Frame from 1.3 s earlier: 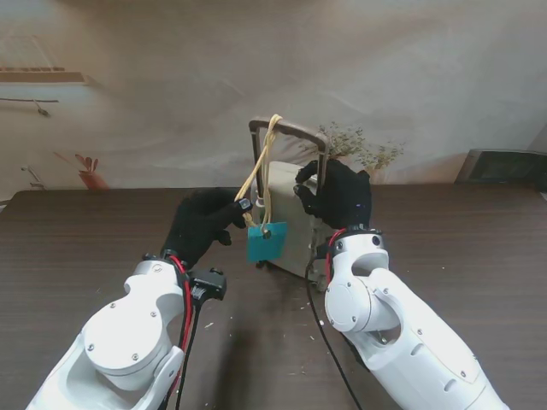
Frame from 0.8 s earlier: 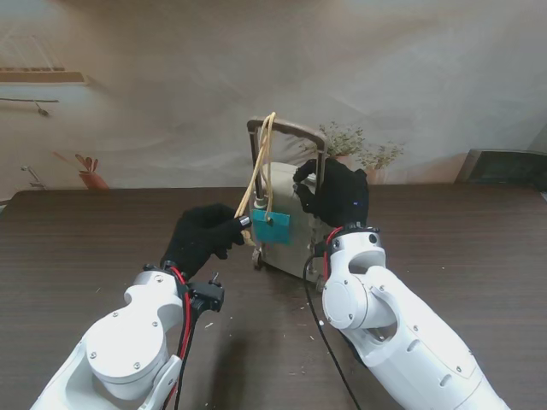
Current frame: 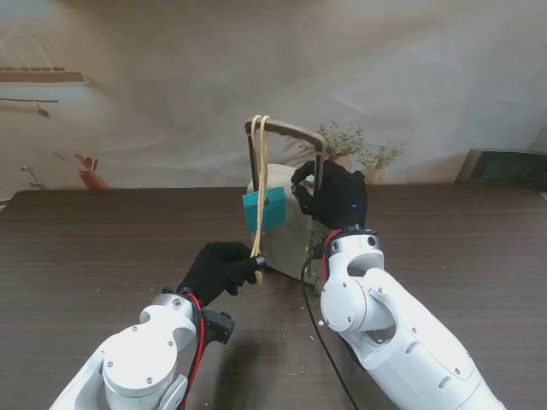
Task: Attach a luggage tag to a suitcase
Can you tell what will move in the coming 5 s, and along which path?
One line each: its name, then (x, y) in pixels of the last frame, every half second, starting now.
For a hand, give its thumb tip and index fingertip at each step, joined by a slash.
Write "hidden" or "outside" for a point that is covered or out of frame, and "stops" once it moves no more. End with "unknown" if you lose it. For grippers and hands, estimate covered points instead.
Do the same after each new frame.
teal luggage tag with tan cord: (264, 208) (264, 191) (269, 174) (268, 163) (267, 162) (268, 158) stops
left hand: (263, 260)/(256, 253) (275, 283)/(266, 273) (282, 302)/(273, 291) (283, 313)/(274, 303) (272, 305)/(256, 286) (260, 292)/(238, 264) (251, 277)/(226, 244) (246, 270)/(223, 232) (228, 267)/(212, 226) (202, 280)/(188, 243) (210, 281)/(197, 244)
right hand: (293, 188)/(292, 180) (293, 189)/(293, 181) (294, 190)/(294, 182) (295, 190)/(294, 182) (294, 190)/(293, 182) (293, 195)/(295, 179) (291, 207)/(299, 175) (295, 210)/(308, 170) (310, 226)/(324, 181) (321, 276)/(332, 231) (321, 287)/(332, 246)

